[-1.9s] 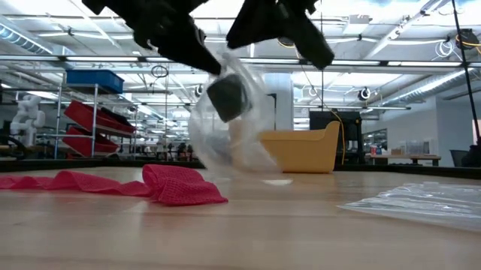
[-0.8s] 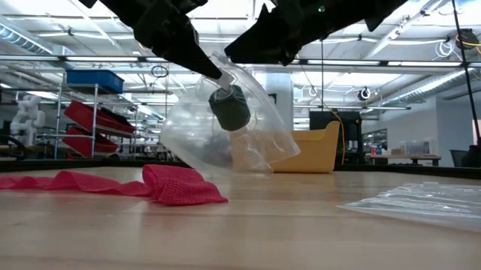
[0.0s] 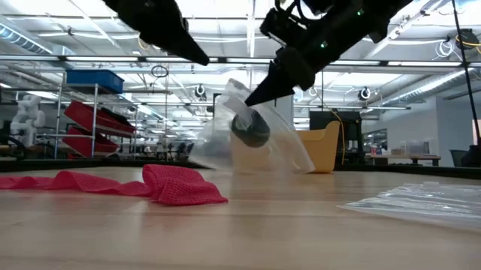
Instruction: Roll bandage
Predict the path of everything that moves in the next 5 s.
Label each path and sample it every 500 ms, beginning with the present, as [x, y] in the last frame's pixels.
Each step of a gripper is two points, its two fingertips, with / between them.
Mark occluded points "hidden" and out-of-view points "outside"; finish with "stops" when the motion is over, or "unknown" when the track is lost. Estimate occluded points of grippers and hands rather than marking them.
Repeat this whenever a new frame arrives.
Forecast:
clear zip bag: [250, 135] [233, 122] [224, 114] [226, 118] [226, 121] [222, 122] [217, 124] [204, 109] [190, 94] [185, 91] [185, 96]
dark green bandage roll: [250, 128] [236, 109] [229, 98] [228, 104] [226, 109] [223, 111] [219, 113] [210, 93] [201, 72] [194, 67] [190, 74]
robot's left gripper: [209, 65]/[208, 64] [215, 68]/[214, 68] [219, 58]/[219, 58] [211, 67]/[211, 67] [211, 66]/[211, 66] [212, 66]/[212, 66] [214, 67]/[214, 67] [209, 43]/[209, 43] [201, 25]/[201, 25] [189, 19]/[189, 19] [183, 33]/[183, 33]
robot's right gripper: [245, 101]/[245, 101] [230, 67]/[230, 67] [231, 68]/[231, 68] [229, 62]/[230, 65] [213, 43]/[215, 50] [214, 54]/[214, 54] [229, 78]/[229, 78] [250, 104]/[250, 104] [255, 109]/[255, 109] [266, 113]/[266, 113] [254, 85]/[258, 83]

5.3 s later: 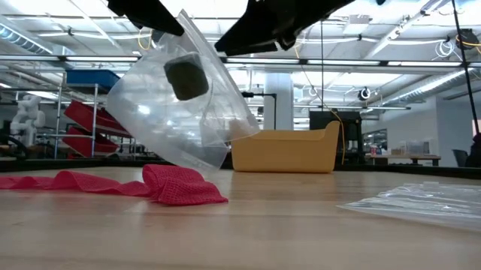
clear zip bag: [184, 97] [185, 97] [193, 106] [223, 95] [253, 84] [283, 73] [281, 110] [274, 125] [276, 133] [282, 140] [282, 140]
dark green bandage roll: [186, 76] [187, 76] [195, 86] [222, 87] [249, 88] [276, 90] [275, 125] [264, 136] hidden hidden hidden
robot's left gripper: [183, 33]/[183, 33] [185, 31]/[185, 31] [173, 47]/[173, 47] [164, 64]/[163, 63] [164, 63]/[164, 62] [165, 62]/[165, 61] [167, 61]/[167, 60] [169, 59]/[169, 58] [170, 57]/[170, 57] stops
robot's right gripper: [218, 45]/[225, 50] [209, 78]/[214, 83] [226, 79]/[226, 79] [250, 10]/[250, 10] [276, 25]/[276, 25] [279, 38]/[279, 38] [278, 76]/[278, 76] [271, 98]/[271, 98] [274, 130]/[276, 128] [279, 104]/[285, 98] [268, 92]/[275, 93]

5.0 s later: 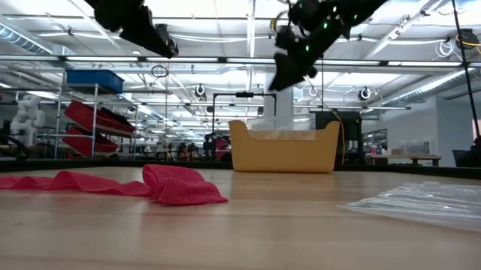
robot's left gripper: [172, 56]/[172, 57] [150, 69]/[150, 70] [77, 95]/[76, 94] outside outside outside outside outside outside outside outside
robot's right gripper: [268, 92]/[275, 93] [251, 69]/[253, 77] [258, 73]/[257, 83] [276, 114]/[274, 118] [274, 113]/[271, 115] [263, 100]/[261, 104] [262, 159]/[264, 161] [248, 154]/[249, 156] stops

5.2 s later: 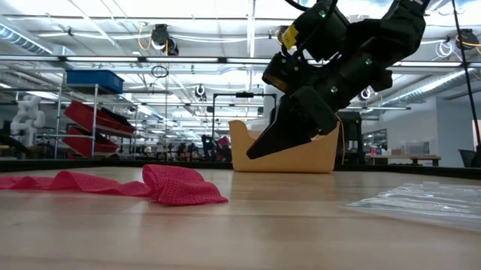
red bandage strip: [129, 187] [129, 187] [121, 182] [91, 152] [135, 126] [159, 118] [181, 117] [211, 123] [217, 126] [208, 135] [215, 121]
robot's left gripper: outside outside outside [29, 76]/[30, 76] [137, 8]/[138, 8] outside outside outside [237, 34]/[237, 34] [227, 71]/[227, 70] [232, 29]/[232, 28]
robot's right gripper: [248, 154]/[247, 153] [248, 154]/[247, 153] [248, 153]/[246, 150] [282, 48]/[268, 53] outside outside/[305, 3] [292, 15]/[288, 23] [321, 50]/[322, 49] [318, 102]/[319, 100] [306, 103]/[309, 103] [261, 60]/[264, 62]

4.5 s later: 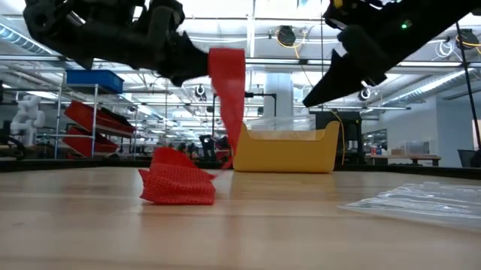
red bandage strip: [208, 135] [215, 121] [209, 116] [202, 110] [204, 109] [205, 108] [207, 105] [215, 91] [231, 68] [251, 51] [256, 62]
robot's left gripper: [227, 71]/[227, 70] [232, 29]/[232, 28] [206, 25]/[205, 24] [205, 19]/[205, 17] [212, 17]/[211, 16] outside outside outside outside [244, 19]/[244, 19] [245, 36]/[245, 36]
robot's right gripper: [306, 103]/[309, 103] [261, 60]/[264, 62] [234, 15]/[235, 23] [207, 38]/[210, 53] [216, 40]/[222, 48] [211, 52]/[216, 61] [212, 62]/[212, 63] [219, 71]/[219, 71] [244, 21]/[244, 21] outside outside

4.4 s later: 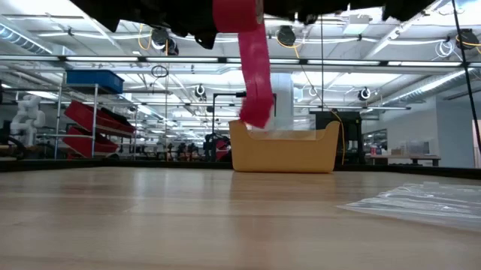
red bandage strip: [250, 49] [255, 60] [260, 71] [258, 82] [222, 92] [228, 84] [215, 82] [218, 58] [228, 52] [238, 66] [241, 75]
robot's left gripper: [245, 19]/[244, 18] [245, 34]/[245, 34] [245, 44]/[245, 44] [239, 37]/[239, 37] [236, 33]/[236, 33] outside outside [229, 5]/[229, 5] [225, 28]/[225, 28] [226, 39]/[226, 40] [221, 13]/[221, 13]
robot's right gripper: [250, 9]/[250, 9] outside outside [263, 16]/[260, 4] outside [264, 13]/[261, 35] [209, 17]/[213, 34] [218, 5]/[218, 5] outside outside outside

